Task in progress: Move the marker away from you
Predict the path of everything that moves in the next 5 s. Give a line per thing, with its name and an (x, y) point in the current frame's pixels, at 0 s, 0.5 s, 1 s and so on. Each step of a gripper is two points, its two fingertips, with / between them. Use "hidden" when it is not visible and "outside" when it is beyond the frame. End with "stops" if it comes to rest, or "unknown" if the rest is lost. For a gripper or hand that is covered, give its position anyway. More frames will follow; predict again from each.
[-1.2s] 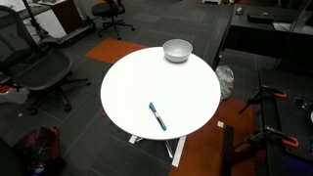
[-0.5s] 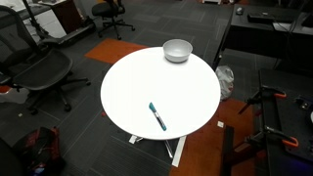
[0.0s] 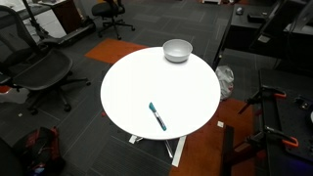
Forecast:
teal marker: (157, 116) (157, 116) (157, 116) (157, 116) (157, 116) (157, 116) (157, 116) (158, 116) (157, 114) (151, 108) (143, 96)
gripper: (257, 35)/(254, 48) (218, 63)/(205, 76) (192, 76)/(174, 88) (181, 94)/(161, 107) (174, 101)/(155, 114) (169, 105)/(152, 117) (167, 108)/(150, 119) (162, 110)/(153, 116) (158, 112)/(155, 114) (150, 105)/(147, 107) (140, 88)/(136, 90)

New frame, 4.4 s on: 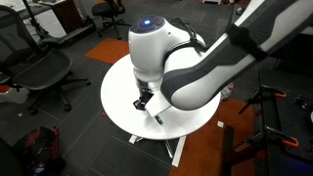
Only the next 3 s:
teal marker: (153, 110) (144, 99) (135, 87) (133, 92) (132, 95) stops
gripper: (153, 108)/(150, 110) (141, 91)/(137, 92) (137, 84)/(134, 86) (133, 88)/(126, 92) (136, 85)/(119, 93) (138, 79)/(120, 88) (140, 76)/(122, 86)

